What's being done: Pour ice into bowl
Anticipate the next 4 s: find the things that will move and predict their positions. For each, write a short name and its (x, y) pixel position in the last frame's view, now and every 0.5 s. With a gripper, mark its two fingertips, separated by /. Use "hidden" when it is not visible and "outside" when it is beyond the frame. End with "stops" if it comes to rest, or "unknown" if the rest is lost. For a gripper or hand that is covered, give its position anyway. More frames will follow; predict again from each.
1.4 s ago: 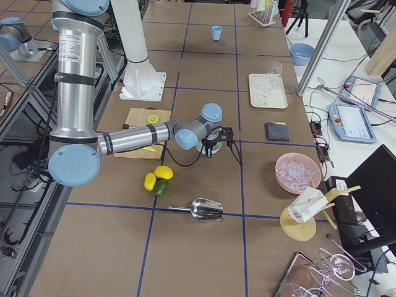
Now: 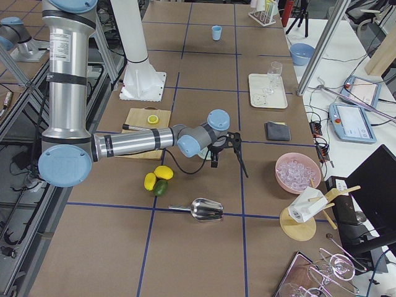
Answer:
robot's left gripper: outside/(225, 3) outside outside outside outside outside outside stops
robot's right gripper: (214, 148)/(213, 164) (220, 166)/(221, 185) (223, 172)/(226, 193) (222, 173)/(225, 193) (222, 175)/(225, 196) (224, 174)/(227, 194) (222, 175)/(224, 195) stops

